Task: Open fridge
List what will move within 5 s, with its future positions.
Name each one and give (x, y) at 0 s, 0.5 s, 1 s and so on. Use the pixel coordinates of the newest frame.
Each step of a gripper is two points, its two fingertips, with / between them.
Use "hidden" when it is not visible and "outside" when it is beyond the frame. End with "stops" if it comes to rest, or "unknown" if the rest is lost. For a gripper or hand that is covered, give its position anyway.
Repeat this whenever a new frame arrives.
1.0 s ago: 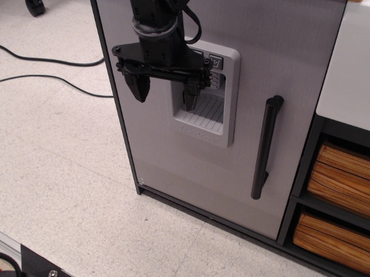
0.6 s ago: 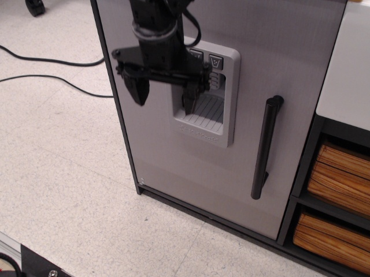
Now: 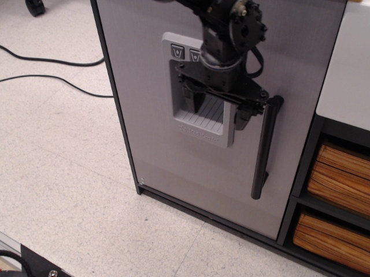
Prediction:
gray toy fridge door: (215, 104) (215, 104) (215, 104) (214, 106) (204, 115) (193, 124) stops
black robot gripper: (196, 113)/(239, 130) (239, 101)/(281, 119) (248, 101)/(282, 116) (258, 111)/(277, 119) (232, 135)/(245, 143) (176, 127)/(198, 134) (188, 142)/(220, 155) (222, 170)/(260, 190) (255, 198)/(300, 225) (282, 193)/(330, 220) (267, 155)/(309, 176)

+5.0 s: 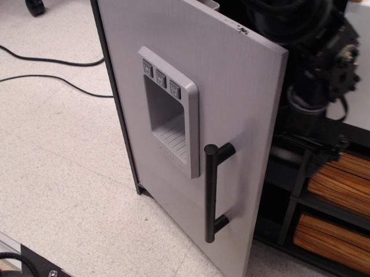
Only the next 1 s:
gray toy fridge door: (193, 124) (169, 133) (114, 144)
black robot gripper: (267, 155)/(309, 176) (223, 144)/(258, 165) (144, 145)/(181, 167)

